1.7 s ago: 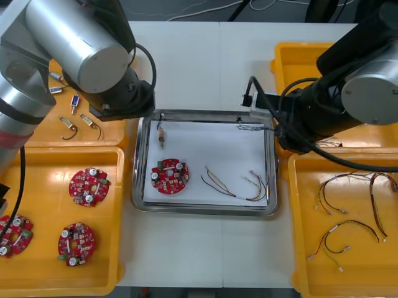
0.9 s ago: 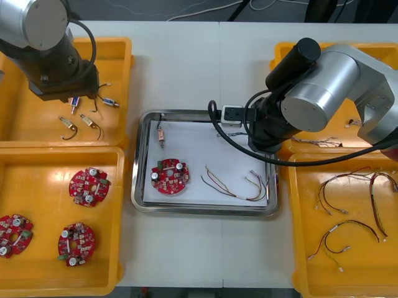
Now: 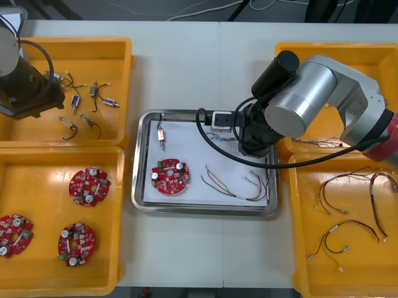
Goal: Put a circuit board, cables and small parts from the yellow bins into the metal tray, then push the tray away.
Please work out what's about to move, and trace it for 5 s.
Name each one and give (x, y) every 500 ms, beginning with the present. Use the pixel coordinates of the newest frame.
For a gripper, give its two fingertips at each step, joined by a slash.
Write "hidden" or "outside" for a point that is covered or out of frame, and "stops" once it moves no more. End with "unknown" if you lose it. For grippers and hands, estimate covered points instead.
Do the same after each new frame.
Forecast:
small solenoid with black lead: (68, 127) (68, 127) (68, 127) (68, 127) (67, 127) (66, 128) (64, 125) (63, 117) (78, 116) (101, 122) (124, 128)
robot's left gripper: (61, 107)/(40, 114) (55, 103)/(36, 114) (71, 113)/(54, 124) (75, 120)/(59, 130) (73, 122)/(62, 129) (70, 127)/(65, 129) (68, 129)/(63, 132) (64, 115)/(59, 118) (77, 109)/(71, 112) (102, 120)/(96, 122) (132, 127)/(126, 128)
robot's right gripper: (240, 150)/(242, 132) (249, 147)/(251, 128) (264, 132)/(267, 113) (282, 115)/(294, 99) (337, 138)/(357, 130) (373, 154)/(397, 152) (383, 169)/outside stops

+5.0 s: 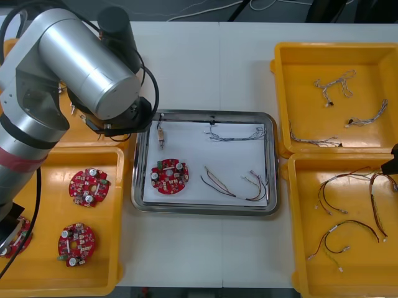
small solenoid with black lead: (124, 128) (146, 135) (165, 141) (173, 140) stops
robot's left gripper: (132, 127)/(126, 128) (157, 136)/(151, 136) (172, 142)/(166, 142) (178, 140)/(173, 140) (178, 140)/(173, 140) (184, 140)/(165, 140) (183, 140)/(162, 141) (154, 126)/(131, 127) (114, 113)/(90, 113) (72, 110)/(47, 107) (55, 123)/(30, 122)
robot's right gripper: (383, 172)/outside (383, 172)/outside (383, 172)/outside (383, 172)/outside (383, 172)/outside (383, 172)/outside (383, 172)/outside (382, 172)/outside (345, 170)/(365, 164) (306, 180)/(323, 167) (271, 194)/(283, 177)

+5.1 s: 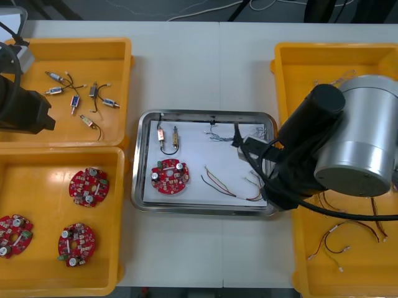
grey twisted cable: (236, 135) (236, 135) (236, 135) (236, 135) (236, 135) (239, 134) (239, 119) (237, 106) (235, 92) (234, 79) (232, 68)
small solenoid with black lead: (173, 140) (173, 140) (173, 140) (173, 140) (173, 140) (177, 136) (178, 122) (178, 111) (177, 99) (178, 86) (177, 76)
metal tray with white liner: (205, 163) (205, 163) (205, 163) (205, 163) (205, 163) (207, 160) (209, 143) (209, 129) (209, 115) (210, 101) (208, 90)
round red circuit board: (170, 176) (170, 176) (170, 176) (170, 176) (170, 176) (171, 172) (173, 156) (174, 144) (175, 132) (177, 118) (176, 107)
small solenoid with black lead: (161, 133) (161, 133) (161, 133) (161, 133) (161, 133) (164, 129) (165, 114) (164, 104) (164, 94) (165, 81) (164, 71)
multicoloured wire harness: (235, 188) (235, 188) hidden (235, 188) (235, 188) (235, 186) (237, 168) (237, 153) (237, 139) (237, 124) (235, 112)
robot's left gripper: (52, 126)/(27, 124) (49, 130)/(25, 126) (49, 132)/(24, 129) (49, 136)/(24, 133) stops
robot's right gripper: (267, 197)/(278, 179) (238, 208)/(244, 187) (211, 219)/(216, 198) (210, 226)/(213, 205) (211, 225)/(213, 204) (210, 212)/(210, 205) (212, 193)/(213, 187) (214, 178)/(215, 172) (216, 163)/(216, 158) (218, 144)/(218, 139) (216, 133)/(216, 128)

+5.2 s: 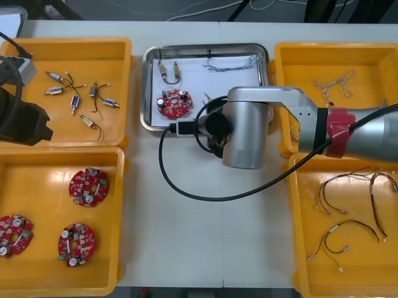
grey twisted cable: (231, 65) (229, 56) (227, 47) (226, 42) stops
small solenoid with black lead: (175, 73) (174, 63) (172, 54) (171, 50) stops
metal tray with white liner: (207, 86) (205, 76) (204, 66) (203, 62) stops
round red circuit board: (175, 104) (173, 93) (172, 83) (172, 78) stops
small solenoid with black lead: (162, 68) (161, 58) (159, 49) (159, 45) stops
multicoloured wire harness: (234, 109) (232, 98) (230, 87) (229, 82) stops
robot's right gripper: (214, 130)/(214, 125) (211, 116)/(211, 112) (210, 105)/(210, 101) (208, 97)/(208, 93) (208, 103)/(208, 84) (214, 102)/(214, 84) (208, 110)/(208, 91) (217, 120)/(219, 100) (229, 112)/(238, 92) (272, 117)/(289, 102) (316, 131)/(339, 125)

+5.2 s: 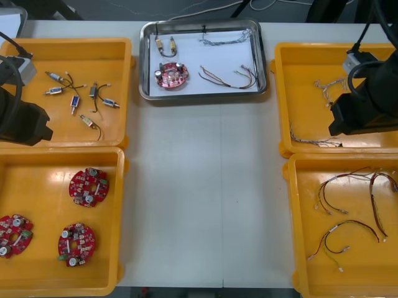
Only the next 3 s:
robot's right gripper: (332, 134)/(357, 132) (365, 148)/(390, 152) (374, 166)/outside (371, 174)/(397, 176) (365, 182)/(390, 183) stops

